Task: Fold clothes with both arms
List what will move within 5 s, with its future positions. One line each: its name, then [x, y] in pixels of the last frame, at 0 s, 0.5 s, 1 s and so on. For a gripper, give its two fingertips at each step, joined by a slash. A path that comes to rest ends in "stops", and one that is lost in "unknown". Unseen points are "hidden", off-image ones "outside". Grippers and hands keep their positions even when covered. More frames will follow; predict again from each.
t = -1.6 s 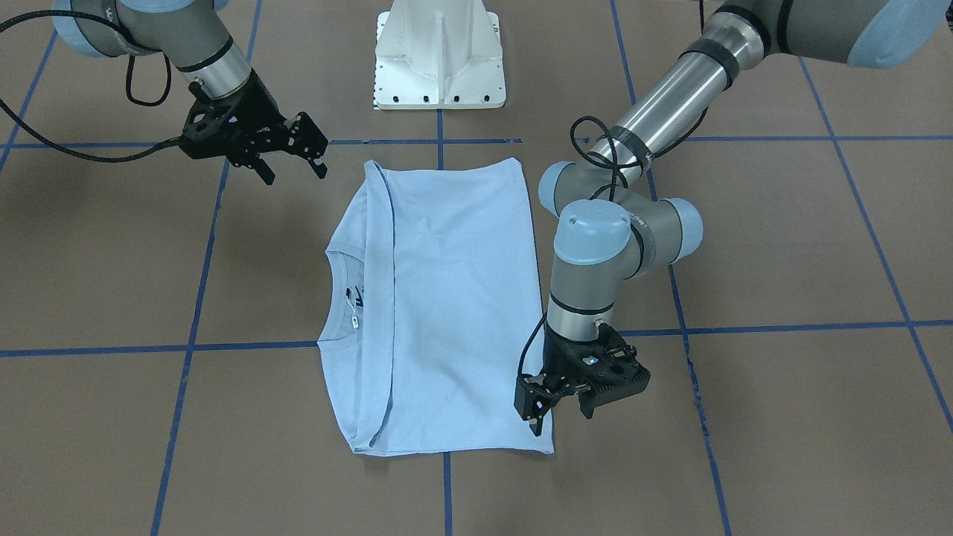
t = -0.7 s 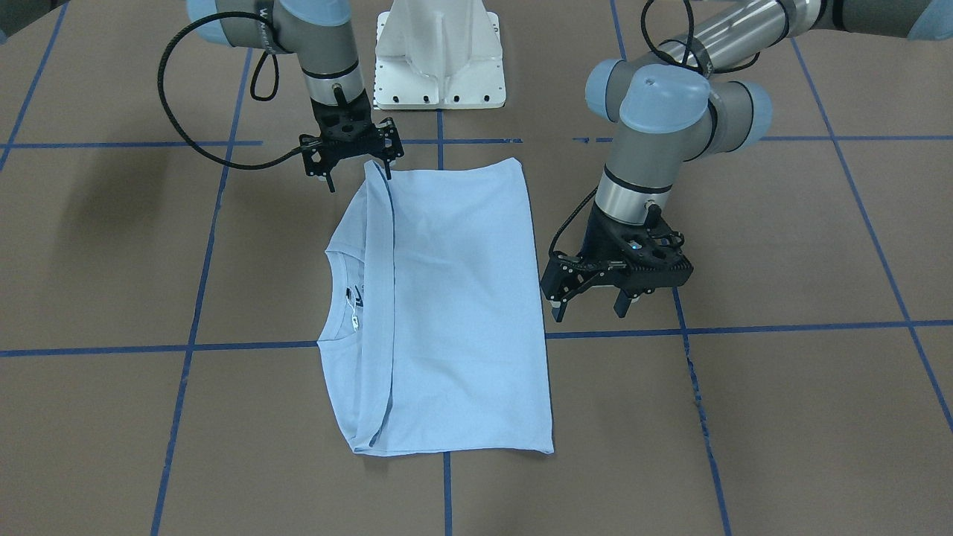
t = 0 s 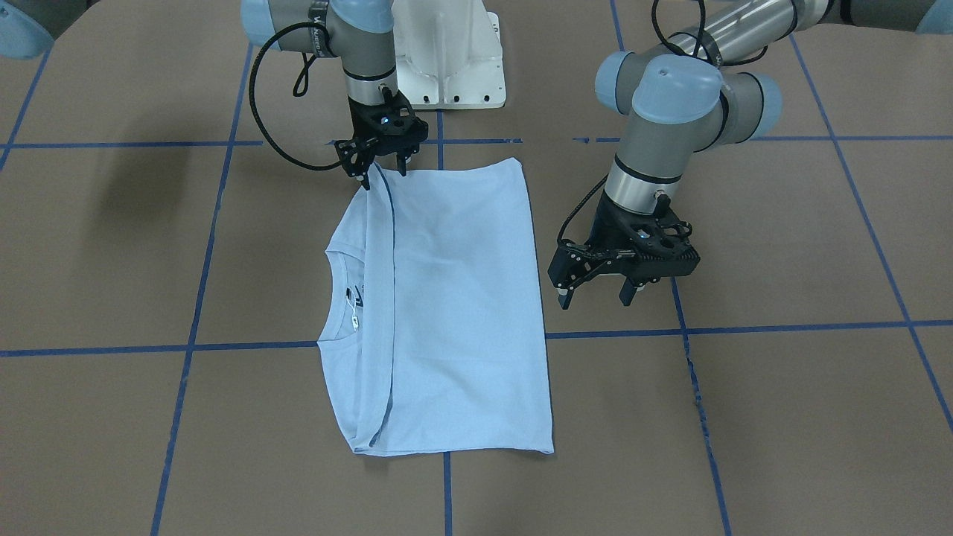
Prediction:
robot's right gripper: [402, 172]/[364, 187] [391, 179]/[374, 186] [388, 182]/[374, 188] [377, 191]/[377, 191] [359, 195]/[359, 195] [318, 182]/[317, 182] [329, 184]/[290, 192] [357, 233]/[304, 241] [357, 250]/[304, 259] [353, 244]/[302, 253] [348, 243]/[297, 252]

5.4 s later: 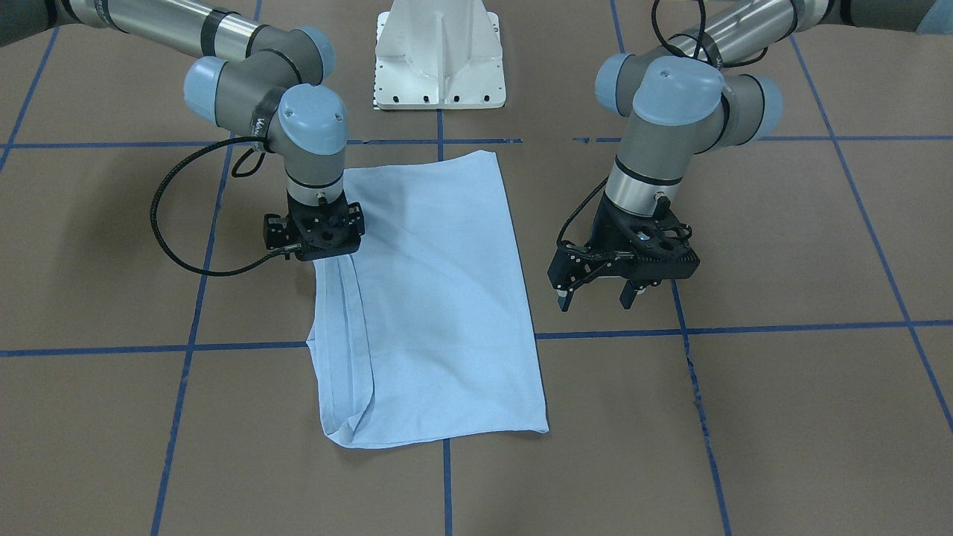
robot's left gripper: [622, 307]/[564, 308] [621, 306]/[564, 308] [620, 306]/[562, 307] [617, 305]/[560, 305] [604, 293]/[547, 291] [601, 292]/[544, 289] [600, 291]/[543, 288] [600, 291]/[543, 288] [598, 291]/[541, 288] stops
robot's right gripper: [341, 247]/[289, 255] [326, 254]/[274, 263] [306, 260]/[252, 269] [314, 261]/[257, 272] [356, 272]/[300, 285] [364, 321]/[308, 335] [356, 340]/[300, 354] [355, 344]/[299, 357] [348, 350]/[291, 362] [321, 368]/[262, 381] [338, 361]/[278, 375]

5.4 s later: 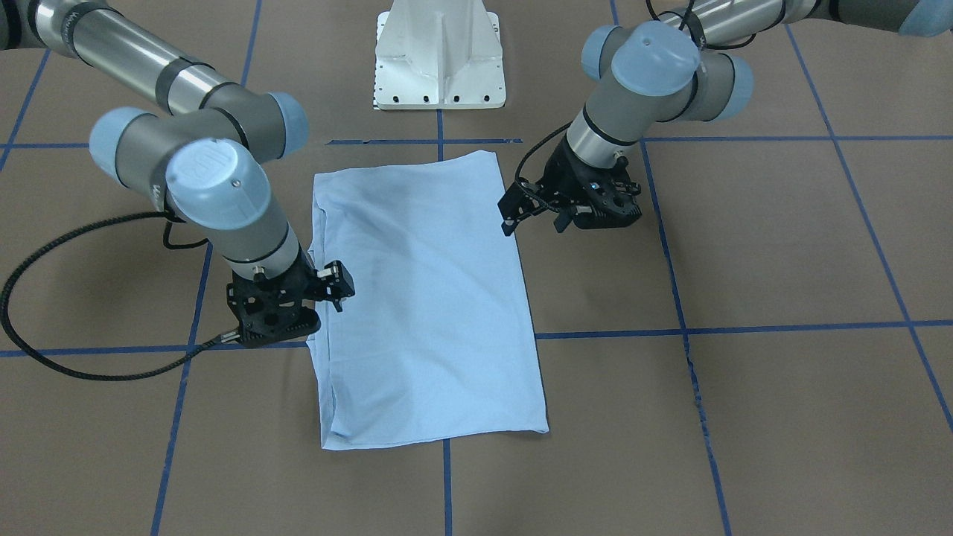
robot's left gripper: [555, 231]/[507, 233] [512, 170]/[473, 184] [499, 144]/[465, 164] [502, 149]/[468, 169] [504, 153]/[471, 172] [500, 154]/[471, 170] [500, 153]/[472, 169] [493, 156]/[475, 167] [487, 161]/[481, 164] [487, 159]/[486, 160] [489, 153]/[488, 153]
robot's right gripper: [337, 308]/[277, 322] [303, 232]/[244, 242] [302, 205]/[245, 213] [304, 203]/[247, 212] [304, 204]/[247, 212] [303, 205]/[247, 213] [304, 205]/[247, 213] [304, 204]/[247, 213] [303, 204]/[247, 213] [306, 202]/[250, 208] [343, 180]/[291, 177]

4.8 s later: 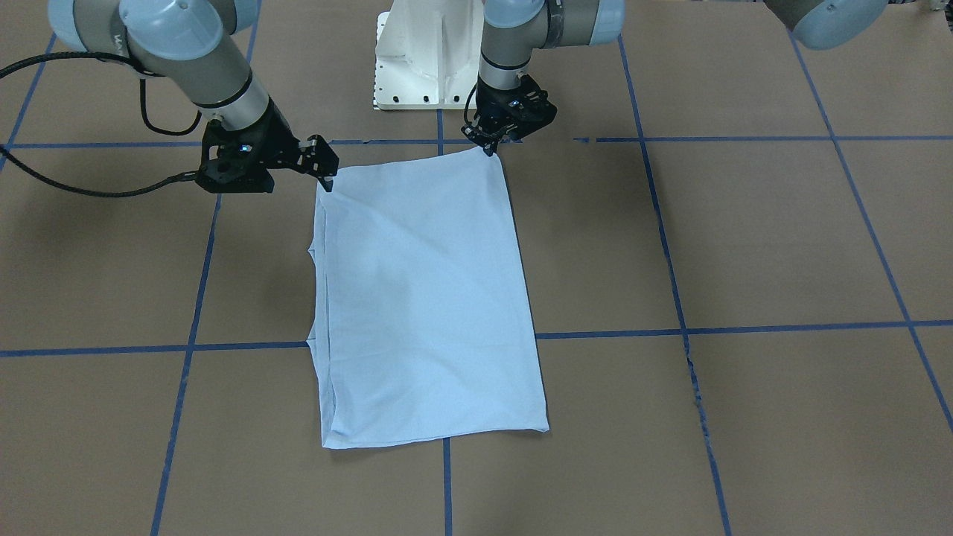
light blue T-shirt: [423, 304] [423, 302] [423, 301] [423, 301] [423, 301] [423, 301] [423, 300] [423, 296] [423, 293] [426, 279] [441, 217]
robot's left gripper: [489, 154]/[488, 155] [487, 152]/[486, 152] [486, 151]/[485, 152] [484, 150]/[483, 151] [482, 149]/[481, 149] [482, 148]/[481, 149] [482, 148]/[481, 149] [482, 148]/[481, 149] [483, 149]/[482, 149] [485, 133]/[484, 134] [494, 67]/[494, 67]
robot's right gripper: [327, 189]/[273, 190] [368, 168]/[321, 159] [376, 171]/[334, 156] [374, 177]/[333, 162] [370, 183]/[329, 168] [368, 184]/[328, 169] [366, 185]/[326, 169] [360, 182]/[340, 175] [358, 176]/[356, 175] [369, 161]/[367, 160] [379, 103]/[377, 103]

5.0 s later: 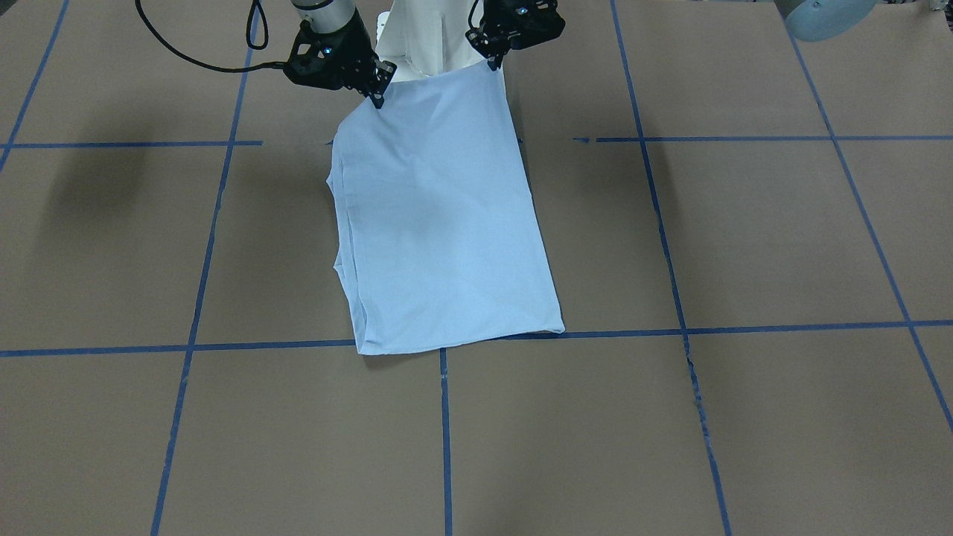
light blue T-shirt: [441, 217] [444, 215] [447, 219] [449, 241] [451, 262] [450, 270] stops
robot's left gripper: [494, 69]/[493, 70] [503, 56]/[502, 56] [517, 116]/[516, 116] [527, 172]/[526, 172] [527, 223]/[526, 223] [592, 326]/[573, 336] [624, 326]/[574, 345] [651, 325]/[600, 340] [662, 324]/[611, 339] stops
robot's right gripper: [379, 106]/[376, 106] [387, 88]/[385, 88] [394, 149]/[391, 148] [405, 215]/[402, 215] [413, 266]/[410, 265] [405, 347]/[379, 335] [408, 354]/[358, 334] [421, 305]/[368, 296] [415, 299]/[362, 294] [398, 315]/[344, 310] [363, 346]/[306, 342]

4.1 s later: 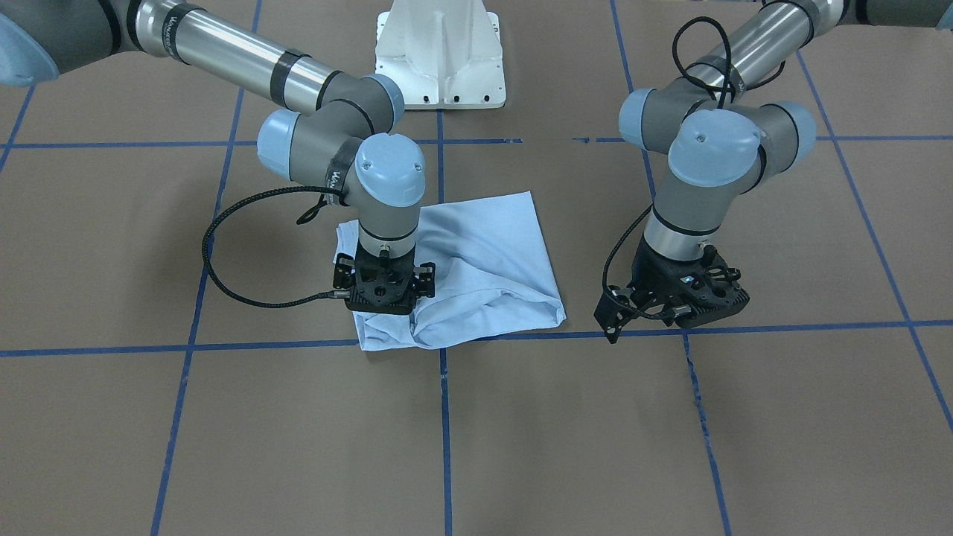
robot's left gripper: [663, 324]/[611, 339] [664, 323]/[612, 338] [661, 320]/[610, 335] [723, 315]/[667, 323] [930, 307]/[861, 302] outside outside outside outside outside outside
robot's right gripper: [411, 303]/[358, 298] [392, 321]/[338, 316] [350, 355]/[292, 352] [234, 385]/[164, 387] outside outside outside outside outside outside outside

